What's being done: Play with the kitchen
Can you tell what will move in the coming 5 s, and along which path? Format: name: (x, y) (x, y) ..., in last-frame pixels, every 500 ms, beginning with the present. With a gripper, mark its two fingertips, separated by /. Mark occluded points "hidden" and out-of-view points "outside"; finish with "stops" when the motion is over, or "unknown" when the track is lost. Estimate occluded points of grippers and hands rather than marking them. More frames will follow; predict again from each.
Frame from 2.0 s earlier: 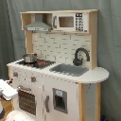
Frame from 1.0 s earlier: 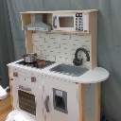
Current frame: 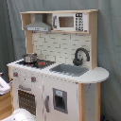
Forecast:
gripper: (3, 74)/(10, 81) (6, 73)/(13, 79) (9, 74)/(16, 80) (10, 72)/(18, 78) (12, 73)/(19, 78) (13, 72)/(17, 74) (16, 73)/(16, 73) stops

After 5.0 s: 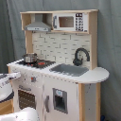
gripper: (15, 73)/(15, 73) (15, 73)/(15, 73) (12, 74)/(18, 72) (10, 74)/(17, 73) (9, 75)/(16, 75) (9, 75)/(16, 77) (7, 68)/(15, 71) (7, 64)/(14, 67) (4, 59)/(12, 61) (1, 52)/(9, 54) outside/(6, 50)

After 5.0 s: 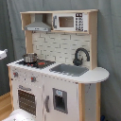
gripper: outside/(6, 50) outside/(6, 45) (3, 38)/(11, 39) (11, 35)/(19, 35) (19, 33)/(28, 33) (26, 32)/(34, 32) (33, 30)/(42, 31) (39, 27)/(48, 27) (43, 25)/(52, 26) (45, 25)/(54, 26) (47, 25)/(57, 26)

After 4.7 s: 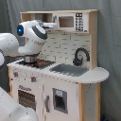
white toy microwave door: (70, 22) (70, 22) (70, 22) (70, 22) (70, 22) (70, 22) (69, 22) (68, 22) stops
gripper: (45, 24)/(55, 25) (48, 26)/(58, 26) (49, 28)/(58, 28) (51, 26)/(59, 27) (55, 26)/(55, 26) (53, 26)/(53, 26) (52, 26)/(52, 26) (51, 26)/(51, 26) (50, 27)/(50, 27) (50, 27)/(50, 27) (43, 25)/(54, 26)

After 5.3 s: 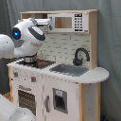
gripper: (35, 20)/(46, 20) (25, 13)/(36, 13) (21, 12)/(32, 12) (18, 10)/(29, 11) (16, 10)/(27, 12) (15, 11)/(26, 13) (14, 11)/(25, 14) (15, 13)/(25, 17) (16, 13)/(25, 19) (17, 14)/(26, 20) (19, 14)/(28, 21)

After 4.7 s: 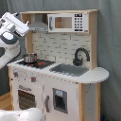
gripper: (18, 14)/(27, 20) (21, 14)/(29, 22) (25, 14)/(32, 23) (29, 15)/(36, 25) (33, 17)/(38, 27) (36, 19)/(40, 30) (39, 21)/(42, 32) (41, 25)/(42, 30) (43, 27)/(43, 27) (44, 25)/(44, 25) (51, 24)/(51, 24)

